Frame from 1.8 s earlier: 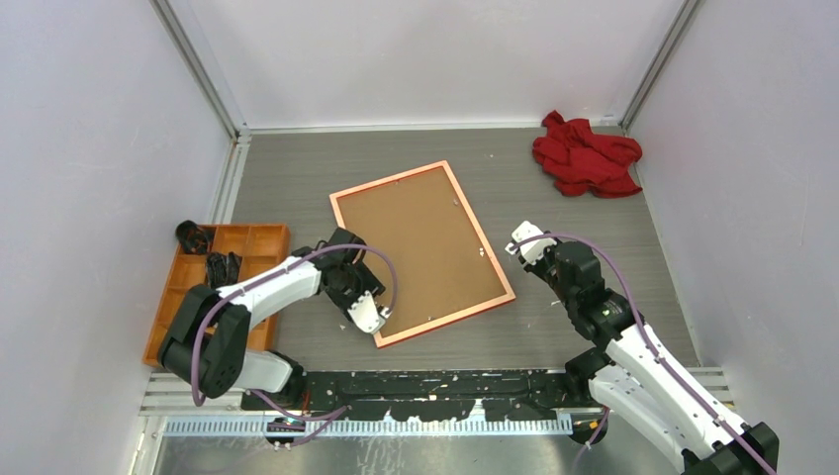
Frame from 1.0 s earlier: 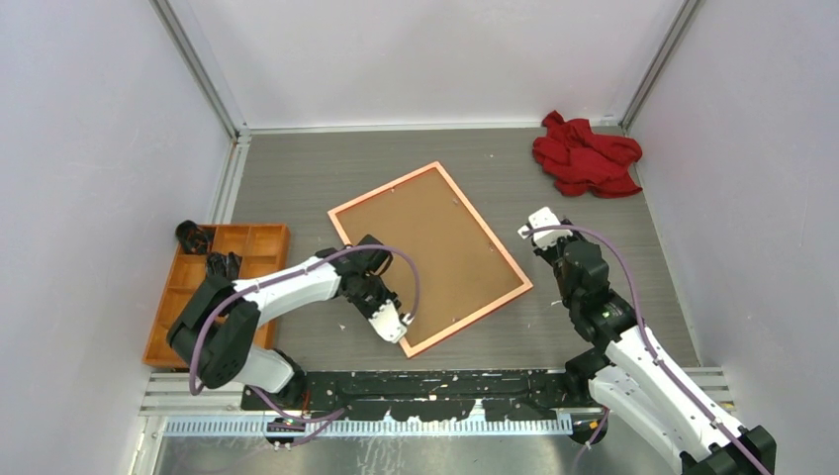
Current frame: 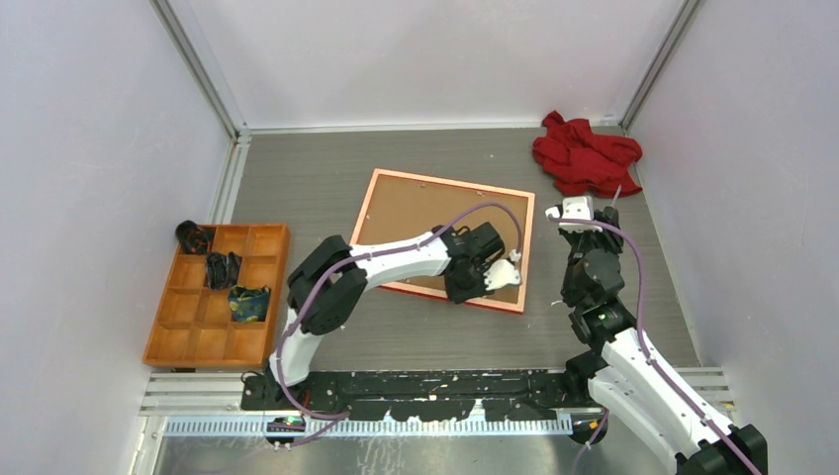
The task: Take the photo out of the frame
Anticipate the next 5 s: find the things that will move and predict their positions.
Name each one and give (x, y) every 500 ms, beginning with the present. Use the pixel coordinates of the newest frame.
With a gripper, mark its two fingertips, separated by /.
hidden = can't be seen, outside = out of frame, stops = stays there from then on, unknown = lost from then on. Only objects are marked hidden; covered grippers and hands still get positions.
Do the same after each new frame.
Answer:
wooden picture frame: (444, 237) (450, 242) (452, 244) (452, 244) (452, 244) (452, 244) (452, 244) (457, 246) (461, 250) stops
thin screwdriver: (612, 205) (618, 204) (620, 203) (618, 203) hidden hidden (468, 226) (442, 223) (415, 220) (406, 227) (403, 235)
robot's left gripper: (459, 295)/(460, 301) (484, 298)/(490, 311) (480, 250)/(492, 273) (366, 201)/(389, 208) (364, 210)/(386, 211) (365, 209)/(384, 210) (367, 211)/(381, 210) (372, 214)/(377, 212) stops
robot's right gripper: (600, 210)/(616, 209) (607, 207)/(623, 207) (607, 208)/(623, 208) (605, 208)/(621, 207) (583, 220)/(597, 217) (542, 221)/(555, 214) (479, 226)/(487, 216) (447, 217)/(456, 210) (407, 210)/(417, 206) (406, 221)/(416, 217) (400, 235)/(409, 227)

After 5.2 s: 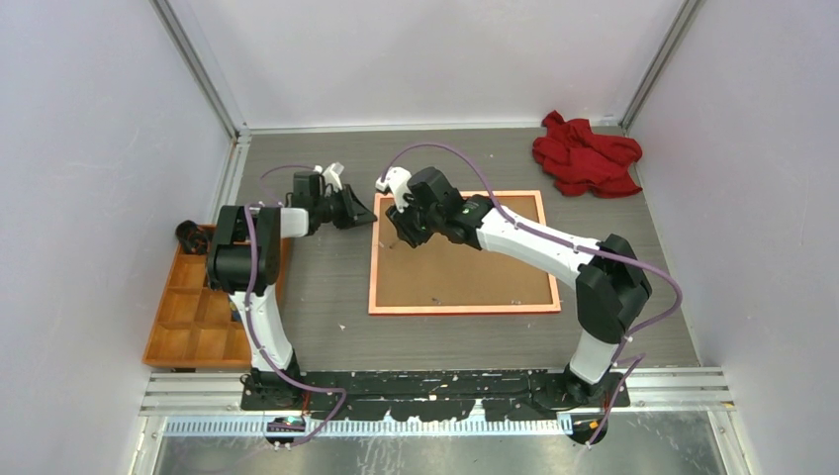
robot's right gripper: (401, 235)/(409, 225) (398, 249)/(404, 237) (392, 241)/(400, 232) (401, 224)/(411, 219) (404, 224)/(414, 223) (405, 223)/(416, 223) (406, 215)/(416, 215) (407, 221)/(417, 221) stops

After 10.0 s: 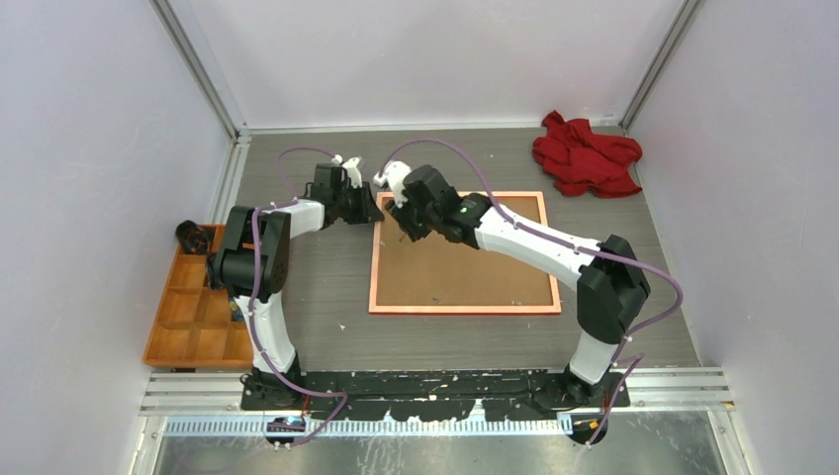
robot's right gripper: (402, 228)/(410, 219) (385, 265)/(386, 252) (382, 262)/(380, 249) (368, 268)/(365, 255) (366, 268)/(362, 256) (363, 263)/(360, 251) (362, 264)/(359, 251) (363, 264)/(360, 252) (363, 265)/(361, 252) (364, 265)/(362, 252) (375, 264)/(374, 251)

